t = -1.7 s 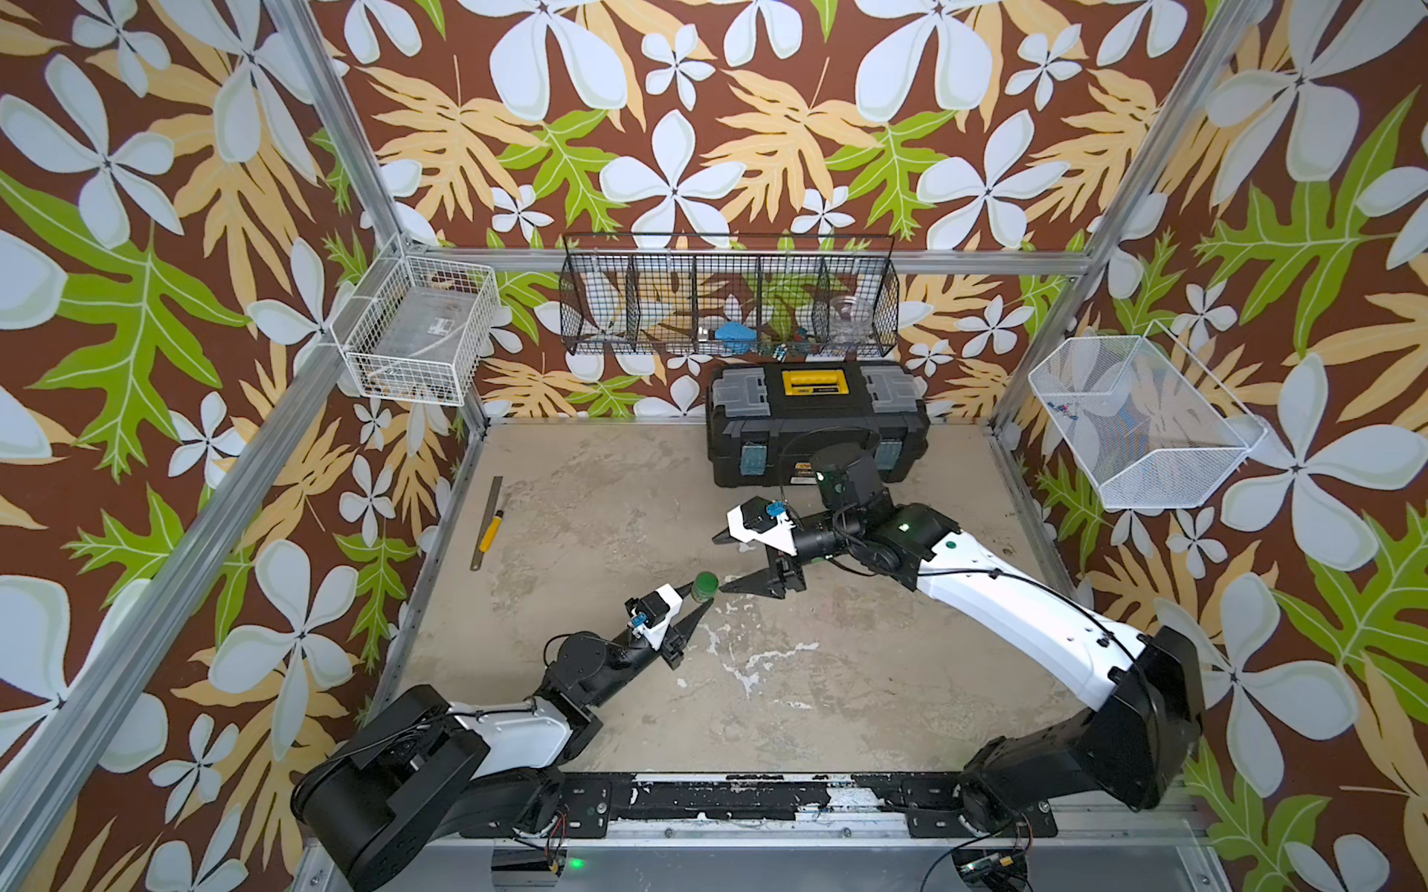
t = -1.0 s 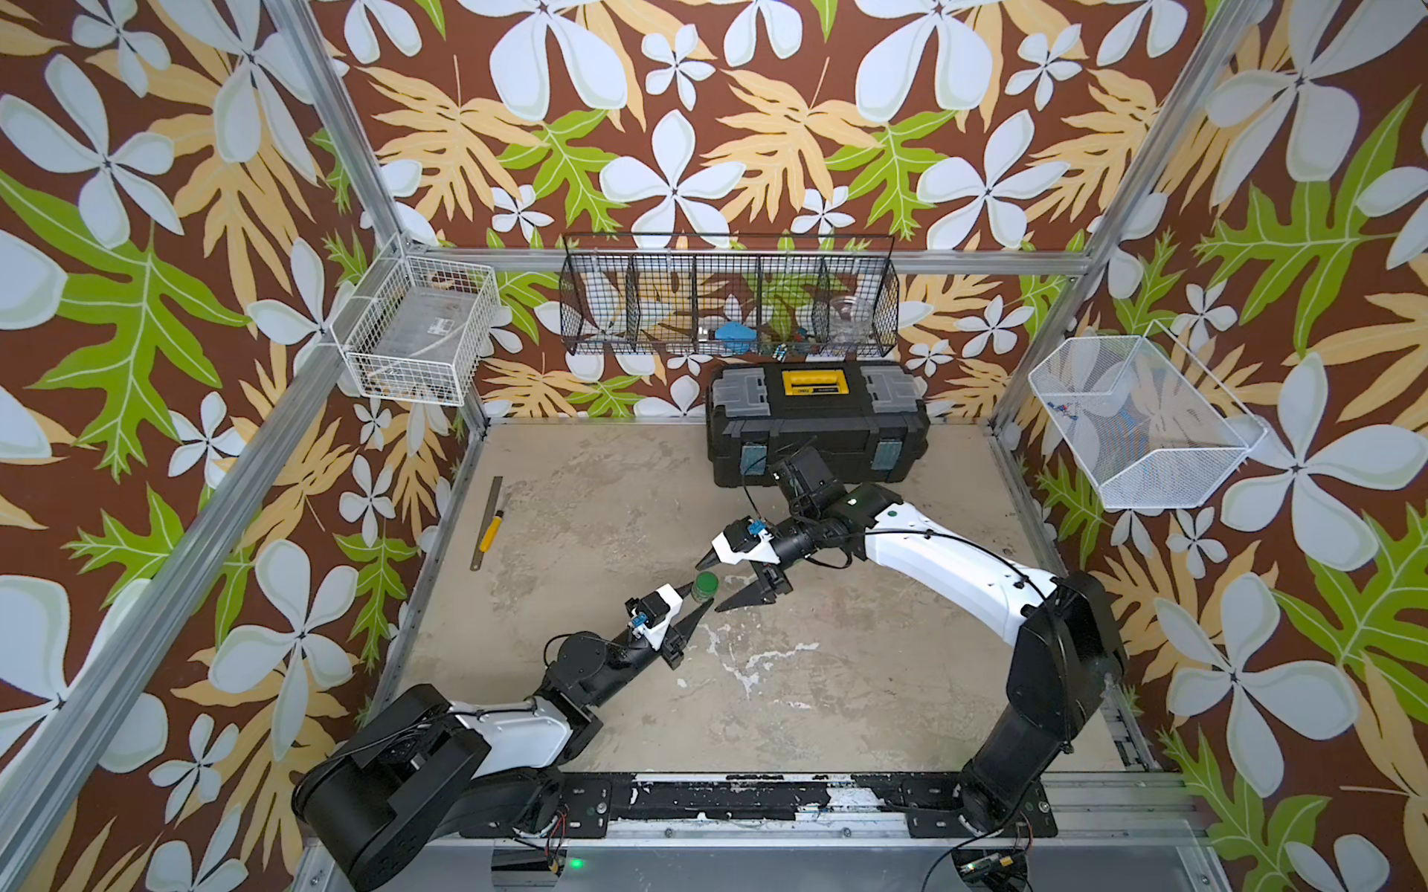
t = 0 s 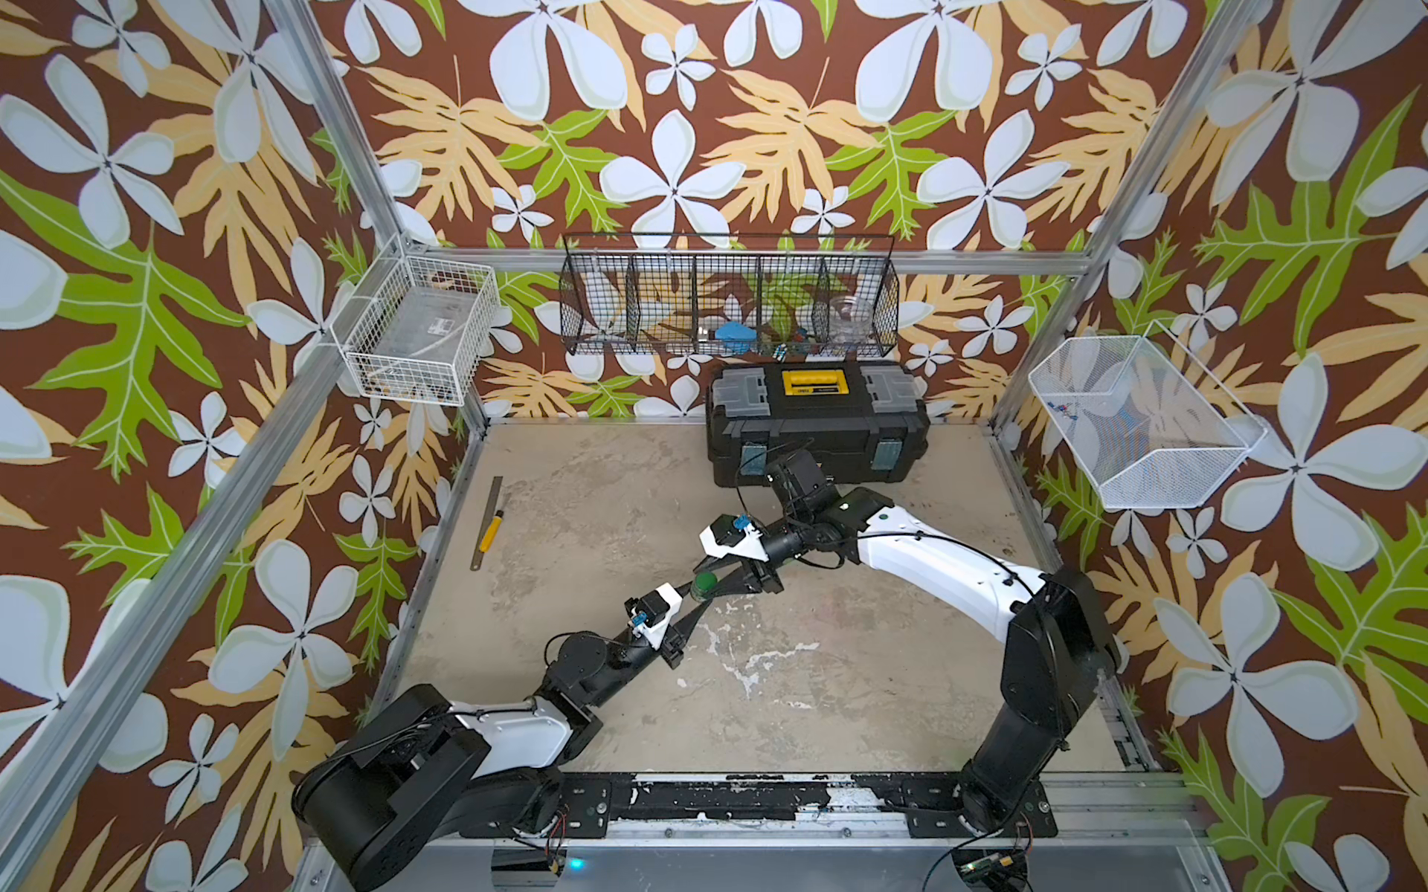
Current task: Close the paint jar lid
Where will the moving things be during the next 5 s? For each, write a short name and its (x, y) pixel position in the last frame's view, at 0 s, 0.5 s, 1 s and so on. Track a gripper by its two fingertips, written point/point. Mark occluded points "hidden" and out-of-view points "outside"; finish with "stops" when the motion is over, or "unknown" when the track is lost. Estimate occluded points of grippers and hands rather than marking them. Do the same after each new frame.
right gripper: (694, 573)/(705, 595) (694, 572)/(698, 593) (696, 572)/(691, 590) (707, 580)/(689, 589) (707, 580)/(685, 589) (730, 555)/(701, 555) (713, 537)/(721, 586) (697, 560)/(715, 606) (692, 568)/(705, 603) (694, 575)/(702, 597) (697, 572)/(690, 590)

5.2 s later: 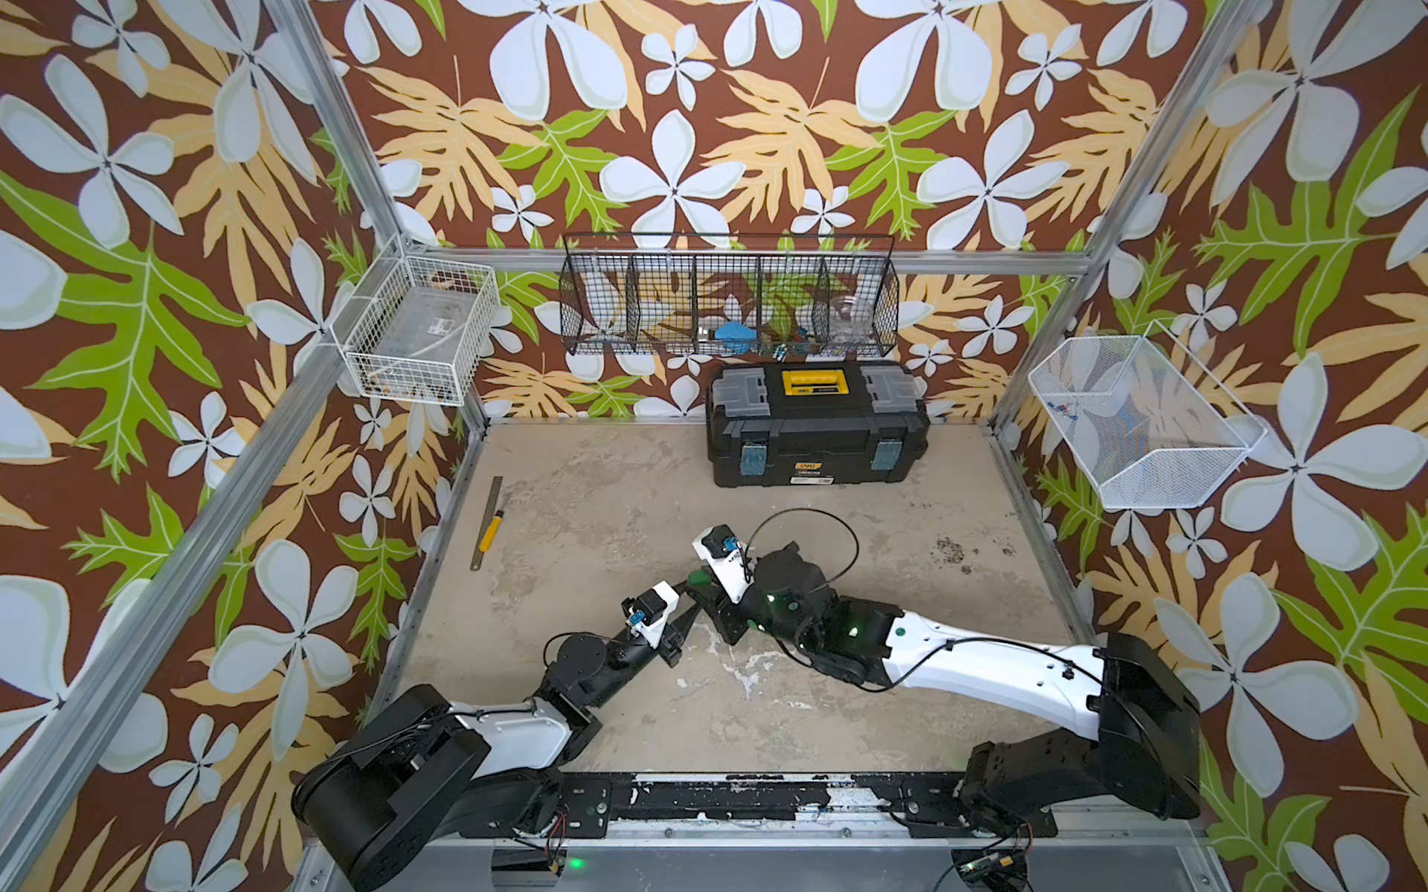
right gripper: (698, 571)/(685, 586) (707, 578)/(685, 586) (741, 559)/(712, 559) (706, 543)/(711, 596) (693, 563)/(710, 608) (698, 574)/(708, 599) (698, 575)/(695, 597) (703, 575)/(685, 591) (716, 581)/(685, 595) (725, 548)/(713, 591) (709, 561)/(708, 595)

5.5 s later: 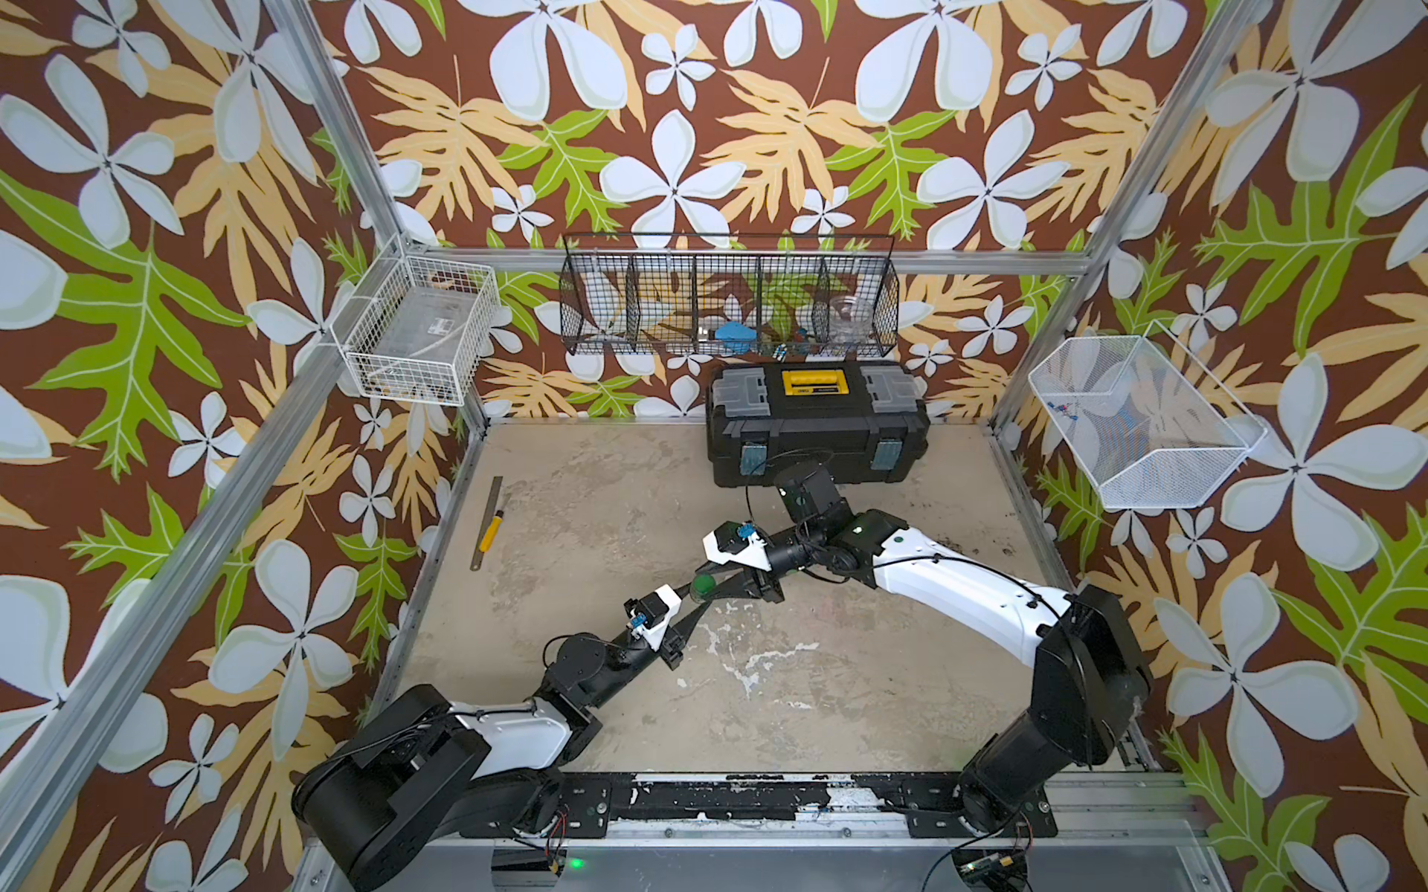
right gripper: (694, 573)/(703, 598) (697, 577)/(695, 597) (701, 575)/(683, 586) (717, 567)/(693, 580) (722, 554)/(707, 589) (697, 563)/(705, 611) (694, 571)/(700, 600) (697, 574)/(690, 591) (704, 577)/(683, 586) (710, 575)/(682, 588) (714, 571)/(681, 591)

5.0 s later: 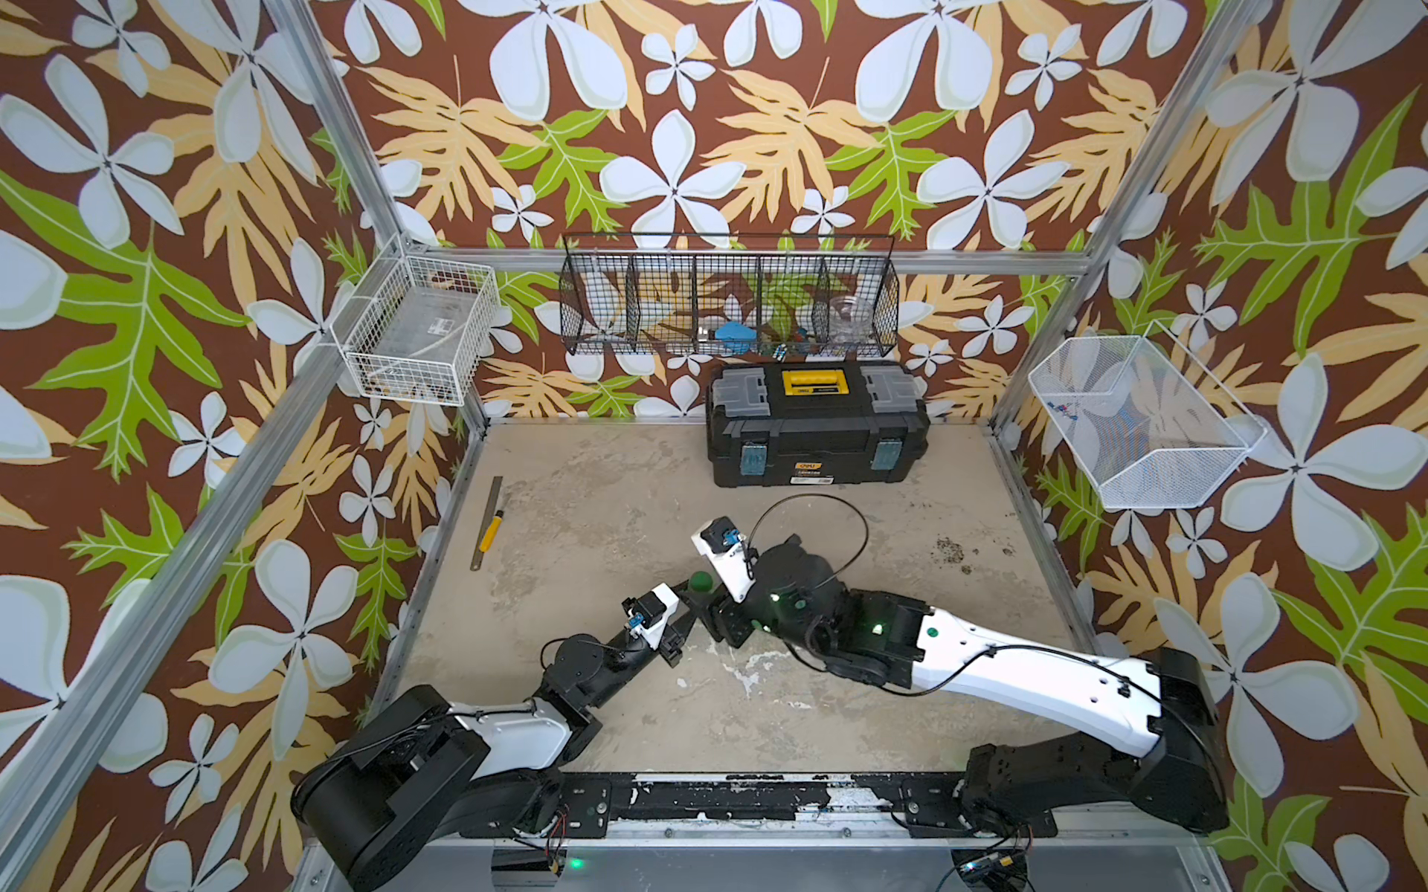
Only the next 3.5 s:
small paint jar with green lid: (701, 586) (701, 586) (707, 578) (724, 565) (756, 560) stops
left gripper: (689, 582)/(710, 598) (689, 582)/(711, 598) (689, 578)/(715, 600) (684, 570)/(718, 602) (669, 559)/(716, 601) (653, 557)/(704, 591) (596, 555)/(654, 571) (538, 553)/(604, 550)
right gripper: (714, 571)/(681, 591) (705, 557)/(698, 604) (696, 563)/(698, 603) (722, 556)/(711, 575) (761, 552)/(745, 558) (776, 564)/(757, 570) (840, 562)/(816, 563) (904, 560)/(874, 557)

